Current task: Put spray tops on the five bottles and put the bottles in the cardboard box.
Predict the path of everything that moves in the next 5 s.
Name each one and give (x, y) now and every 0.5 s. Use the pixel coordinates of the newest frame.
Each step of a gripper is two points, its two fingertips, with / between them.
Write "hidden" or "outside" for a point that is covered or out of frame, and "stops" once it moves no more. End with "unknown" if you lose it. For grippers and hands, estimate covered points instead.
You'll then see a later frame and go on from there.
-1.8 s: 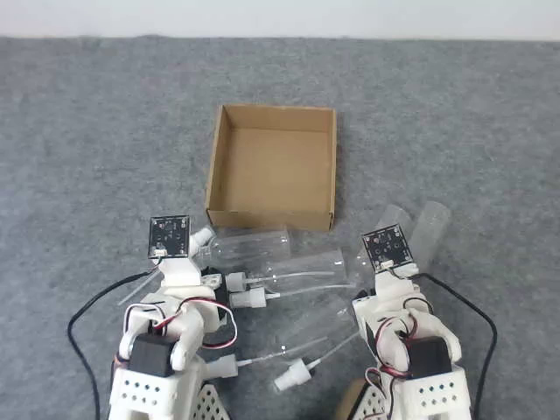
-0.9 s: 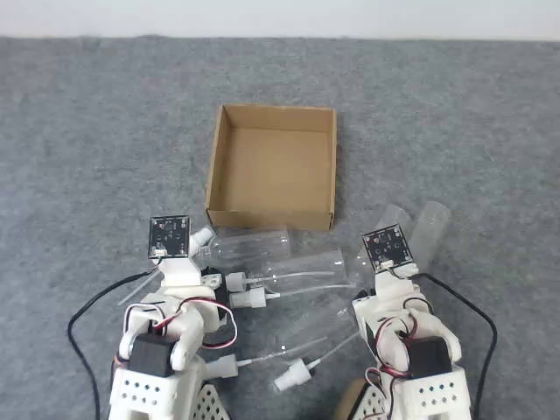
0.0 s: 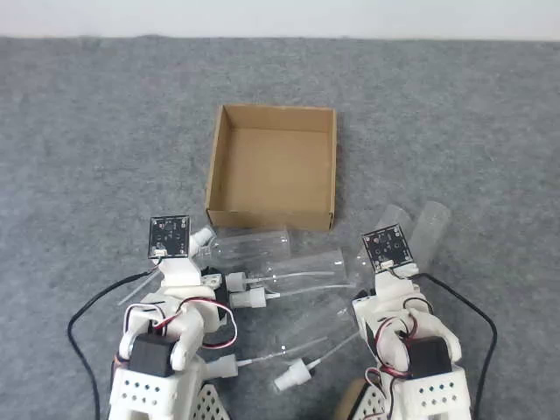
right gripper: (378, 290)/(388, 287) (378, 290)/(388, 287) (378, 290)/(388, 287) (378, 290)/(388, 287) (378, 290)/(388, 287) (384, 288)/(394, 286) (395, 287)/(406, 285) (407, 277)/(418, 277) (420, 256)/(432, 255) (433, 234)/(446, 233) (431, 229)/(452, 227)

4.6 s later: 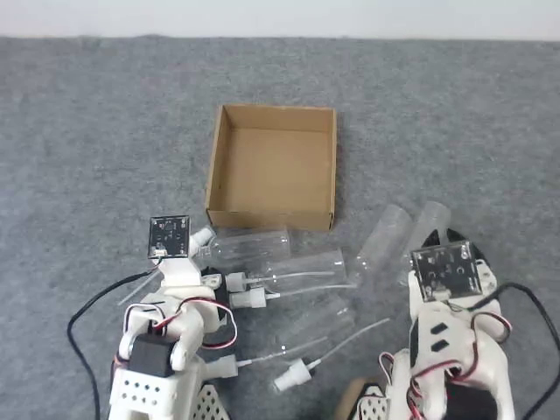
right gripper: (436, 229)/(449, 228) (430, 229)/(453, 227) (424, 229)/(457, 225) (418, 230)/(459, 225) (411, 233)/(454, 229) (406, 233)/(451, 230) (404, 234)/(449, 233) (402, 237)/(447, 239) (400, 244)/(445, 246) (403, 242)/(447, 249) (406, 237)/(447, 252)

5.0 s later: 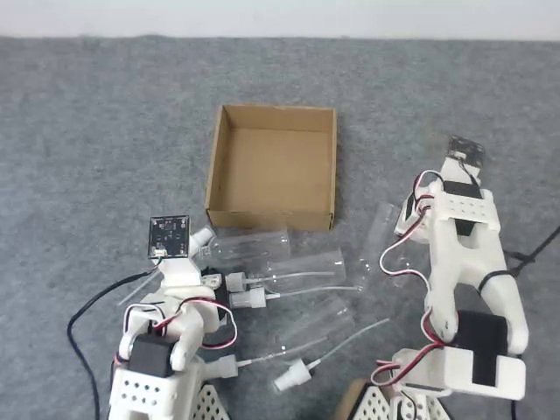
clear plastic bottle: (425, 239) (443, 245) (448, 250) (447, 262) (445, 276) (434, 280) (429, 279) (432, 269) (434, 263) (444, 259) (457, 255)
right gripper: (406, 236)/(447, 252) (431, 237)/(461, 267) (442, 235)/(459, 276) (445, 236)/(455, 280) (439, 236)/(448, 281) (426, 235)/(442, 278) (421, 236)/(442, 276) (421, 236)/(441, 276) (424, 236)/(442, 278) (441, 236)/(452, 280) (462, 236)/(466, 282)

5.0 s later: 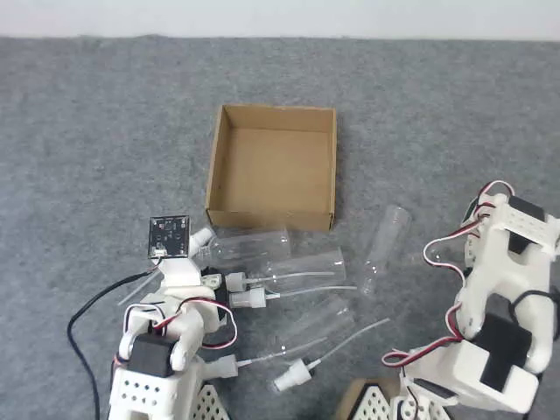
right gripper: (462, 236)/(466, 282) (455, 236)/(460, 282) (442, 233)/(451, 280) (440, 231)/(460, 276) (438, 233)/(470, 269) (435, 239)/(479, 259) (434, 252)/(482, 248) (436, 262)/(479, 239) (441, 270)/(472, 236) (444, 279)/(464, 238) (440, 290)/(455, 247)

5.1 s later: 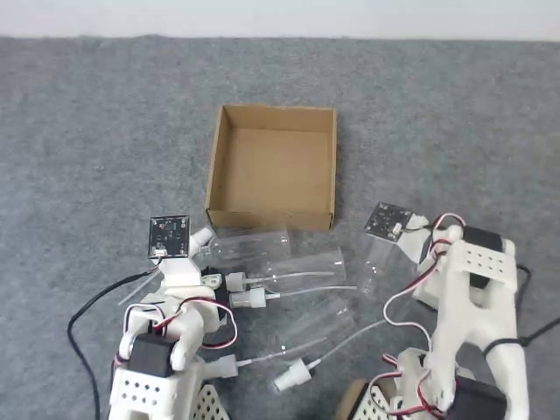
clear plastic bottle: (384, 247) (384, 247) (384, 247) (384, 247) (379, 245) (370, 242) (368, 241) (367, 241) (366, 241) (367, 241) (371, 243)
right gripper: (438, 292)/(452, 249) (435, 293)/(449, 250) (430, 291)/(455, 253) (426, 288)/(458, 255) (413, 283)/(447, 253) (397, 281)/(430, 250) (394, 283)/(424, 248) (398, 285)/(421, 248) (404, 284)/(425, 251) (407, 284)/(426, 256) (411, 286)/(429, 258)

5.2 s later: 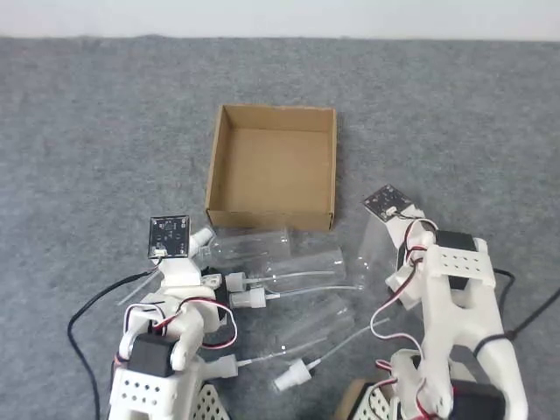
clear plastic bottle: (430, 267) (429, 276) hidden hidden (400, 249) (398, 237) (396, 241) (400, 241) (405, 241) stops
clear plastic bottle: (373, 243) (379, 246) stops
left gripper: (190, 281)/(201, 282) (190, 281)/(201, 282) (190, 281)/(201, 282) (190, 281)/(201, 282) (190, 281)/(201, 282) (190, 281)/(201, 282) (190, 281)/(201, 282) (190, 281)/(201, 282) (192, 280)/(203, 281) (194, 279)/(207, 280) (188, 259)/(203, 259)
right gripper: (412, 287)/(431, 259) (409, 292)/(435, 264) (403, 286)/(437, 262) (381, 255)/(425, 240) (368, 227)/(416, 221) (369, 226)/(417, 220) (368, 231)/(416, 225) (372, 231)/(420, 226) (378, 230)/(425, 228) stops

